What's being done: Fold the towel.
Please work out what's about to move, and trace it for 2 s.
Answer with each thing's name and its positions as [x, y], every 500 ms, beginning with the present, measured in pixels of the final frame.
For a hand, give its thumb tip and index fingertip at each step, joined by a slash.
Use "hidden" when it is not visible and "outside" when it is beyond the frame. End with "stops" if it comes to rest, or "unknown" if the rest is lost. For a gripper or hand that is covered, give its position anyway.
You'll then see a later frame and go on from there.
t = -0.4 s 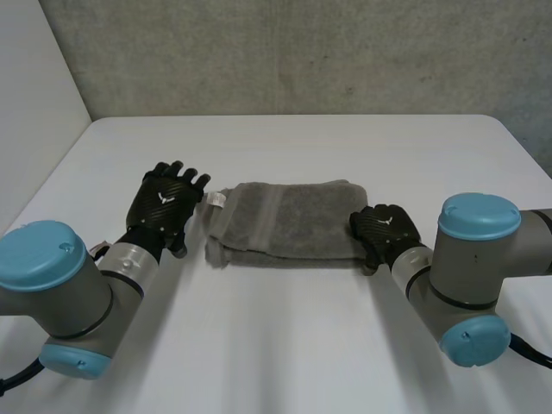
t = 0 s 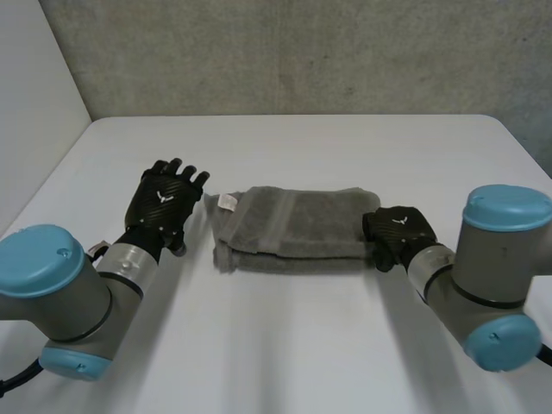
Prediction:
gray towel: [295, 229] [291, 231] [279, 251] [281, 258] [281, 258]
left robot hand: [179, 252]/[206, 174] [189, 192]/[200, 99] [222, 227]/[234, 141] [240, 269]/[259, 184] [190, 190]/[193, 82]
right robot hand: [382, 267]/[367, 236] [280, 287]/[251, 246] [309, 278]/[273, 208] [322, 277]/[288, 203] [376, 198]/[362, 105]

